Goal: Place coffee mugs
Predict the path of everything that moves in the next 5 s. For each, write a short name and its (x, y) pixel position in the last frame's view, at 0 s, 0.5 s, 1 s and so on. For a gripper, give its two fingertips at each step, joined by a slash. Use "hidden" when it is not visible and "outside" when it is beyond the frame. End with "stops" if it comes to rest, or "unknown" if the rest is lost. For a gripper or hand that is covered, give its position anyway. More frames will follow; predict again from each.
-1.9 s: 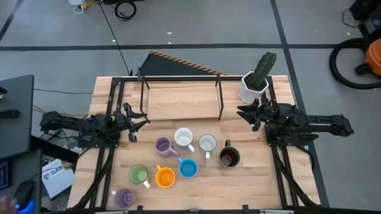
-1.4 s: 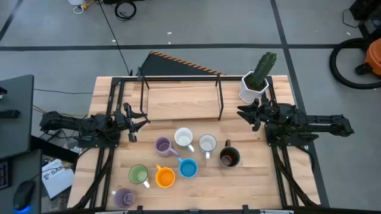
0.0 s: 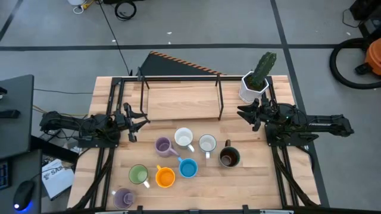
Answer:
robot's left gripper: (148, 115)/(149, 120) (147, 115)/(148, 119) (147, 114)/(147, 118) (147, 115)/(148, 119) (150, 116)/(151, 121) (152, 115)/(153, 120) (152, 115)/(153, 120) (152, 115)/(153, 119) (150, 110)/(152, 115) (145, 104)/(148, 108) (144, 102)/(146, 107)
robot's right gripper: (237, 112)/(237, 107) (237, 111)/(237, 107) (245, 97)/(245, 93) (243, 99)/(242, 94) (220, 109)/(221, 103) (204, 118)/(205, 111) (197, 132)/(198, 125) (200, 139)/(201, 133) (217, 150)/(219, 142) (226, 166)/(227, 159) (231, 170)/(232, 162)

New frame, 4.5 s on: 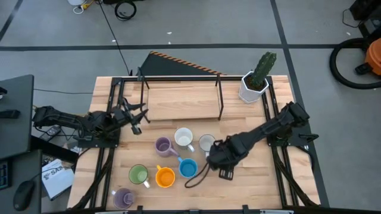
dark green mug: hidden hidden hidden (227, 147) (220, 133) (214, 118) (204, 103) (203, 88) (201, 84) (205, 83) (206, 85)
robot's left gripper: (145, 104)/(148, 108) (144, 102)/(146, 107) (145, 103)/(147, 108) (146, 104)/(148, 109) (152, 114)/(153, 119) (152, 121)/(152, 126) (153, 119)/(154, 124) (151, 111)/(153, 116) (150, 107)/(153, 112) stops
robot's right gripper: (226, 166)/(227, 159) (231, 170)/(232, 162) (229, 169)/(229, 163) (234, 161)/(234, 160) (231, 148)/(231, 147) (219, 131)/(218, 130) (208, 113)/(207, 111) (206, 95)/(205, 94) stops

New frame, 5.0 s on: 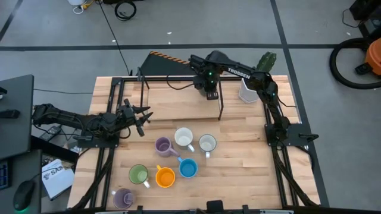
robot's right gripper: (208, 93)/(208, 92) (208, 93)/(208, 92) (209, 93)/(209, 91) (207, 93)/(206, 88) (206, 95)/(205, 90) (205, 92)/(205, 85) (205, 92)/(205, 84) (206, 97)/(206, 89) (207, 99)/(207, 91) (206, 94)/(206, 85) (201, 120)/(200, 111)

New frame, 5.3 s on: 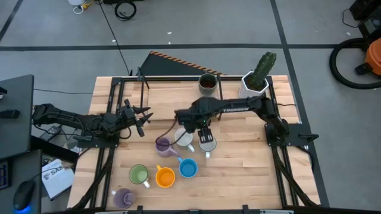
white mug with dark rim: (207, 144) (207, 144) (207, 143) (208, 137) (208, 124) (210, 109) (210, 107) (210, 106) stops
robot's right gripper: (203, 133)/(201, 125) (206, 140)/(204, 132) (206, 137)/(206, 135) (207, 133)/(207, 132) (208, 117)/(208, 116) (209, 103)/(209, 103) (210, 102)/(209, 100) (210, 99)/(209, 97) (208, 97)/(207, 92) (208, 99)/(207, 90) (208, 98)/(208, 87)

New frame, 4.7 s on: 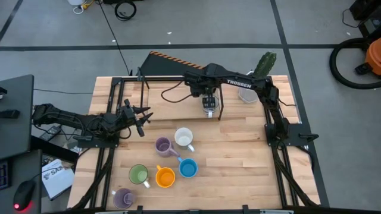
robot's right gripper: (208, 100)/(208, 88) (207, 98)/(207, 88) (209, 98)/(209, 91) (209, 97)/(209, 91) (209, 97)/(209, 91) (209, 96)/(209, 91) (209, 97)/(209, 90) (205, 98)/(205, 88) (191, 119)/(189, 110) (186, 132)/(184, 124) (184, 138)/(183, 129)

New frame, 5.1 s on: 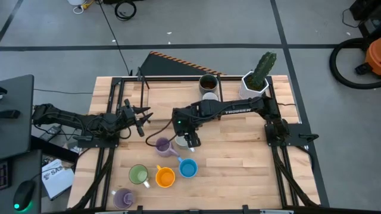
blue mug: (188, 168) (188, 168) (188, 168) (188, 168) (188, 168) (189, 167) (190, 165) (185, 150) (180, 132) hidden hidden
robot's right gripper: (185, 139)/(183, 131) (188, 150)/(184, 142) (190, 172)/(186, 164) (192, 179)/(189, 172) (193, 180)/(189, 173) (196, 178)/(193, 173) (198, 178)/(197, 177) (189, 163)/(188, 162) (182, 129)/(181, 128) (185, 100)/(185, 99) (188, 96)/(188, 95)

